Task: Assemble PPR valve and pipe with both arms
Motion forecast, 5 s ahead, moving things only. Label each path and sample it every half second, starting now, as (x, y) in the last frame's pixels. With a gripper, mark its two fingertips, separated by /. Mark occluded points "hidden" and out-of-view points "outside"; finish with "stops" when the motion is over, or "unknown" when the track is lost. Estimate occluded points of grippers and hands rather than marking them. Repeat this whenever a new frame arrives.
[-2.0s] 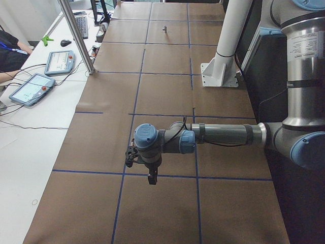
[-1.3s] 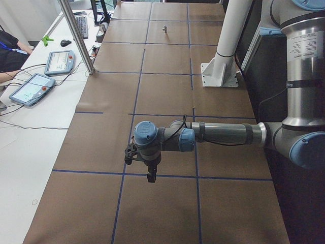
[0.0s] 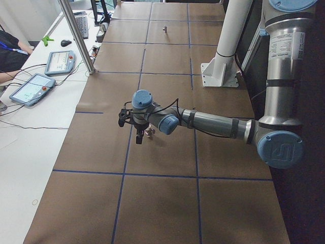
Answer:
white and brass PPR valve: (149, 131) (149, 131) (149, 131) (149, 131) (149, 129) (147, 120) (146, 112) (149, 100) (155, 85) (161, 70) (163, 69)
robot's left gripper: (139, 143)/(142, 128) (147, 132)/(148, 119) (148, 132)/(149, 119) (147, 133)/(148, 121) (147, 133)/(149, 121) (148, 130)/(149, 125) (147, 120)/(147, 115) (149, 91)/(150, 87) (157, 72)/(157, 68) (161, 68)/(161, 65) (162, 68)/(162, 65)

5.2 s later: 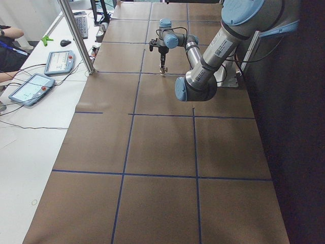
robot's left gripper: (163, 68)/(163, 65) (163, 68)/(163, 66) (163, 69)/(163, 65) (162, 67)/(162, 60) (153, 80)/(157, 71) (140, 115)/(147, 104) (145, 166)/(151, 150) (150, 177)/(156, 159) stops
robot's right gripper: (167, 5)/(165, 1) (167, 5)/(165, 1) (167, 5)/(165, 1) (167, 5)/(165, 1) (166, 5)/(164, 1) (165, 5)/(162, 1) (163, 6)/(160, 3) (162, 16)/(159, 13) (163, 27)/(160, 22) (165, 30)/(161, 26) (165, 30)/(162, 28)

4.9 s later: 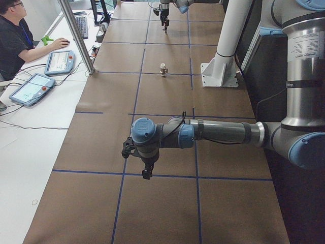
small metal pipe fitting: (165, 29) (164, 29) (161, 29) (158, 29) (157, 34) (157, 40) (159, 44) (161, 49) (161, 55) (162, 59) (162, 60)
robot's right gripper: (165, 30)/(162, 27) (164, 29)/(163, 28) (160, 29)/(159, 28) (157, 29)/(155, 28) (155, 34)/(154, 33) (155, 40)/(154, 39) (157, 44)/(155, 42) (159, 48)/(158, 46) (162, 56)/(160, 54) (159, 60)/(158, 58) (160, 59)/(160, 57)

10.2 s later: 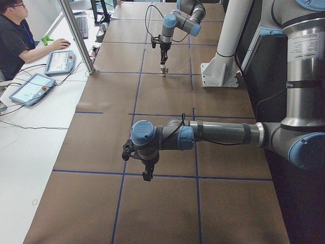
robot's left gripper: (151, 177)/(156, 159) (151, 177)/(156, 159) (151, 177)/(156, 159) (151, 177)/(156, 159) (152, 178)/(157, 160) (152, 178)/(156, 160) (152, 178)/(156, 160) (152, 178)/(155, 160) (152, 179)/(155, 161) (154, 181)/(157, 162) (156, 182)/(158, 163)
robot's right gripper: (161, 63)/(161, 61) (161, 64)/(161, 61) (161, 64)/(161, 60) (161, 63)/(159, 56) (153, 54)/(151, 48) (143, 37)/(141, 31) (145, 20)/(142, 16) (154, 8)/(152, 4) (162, 5)/(161, 1) stops

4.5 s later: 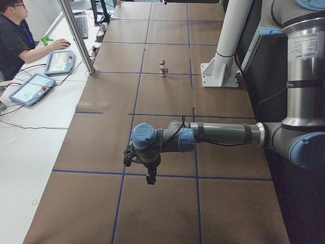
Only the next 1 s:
robot's left gripper: (154, 181)/(157, 162) (156, 182)/(159, 163) (161, 185)/(163, 166)

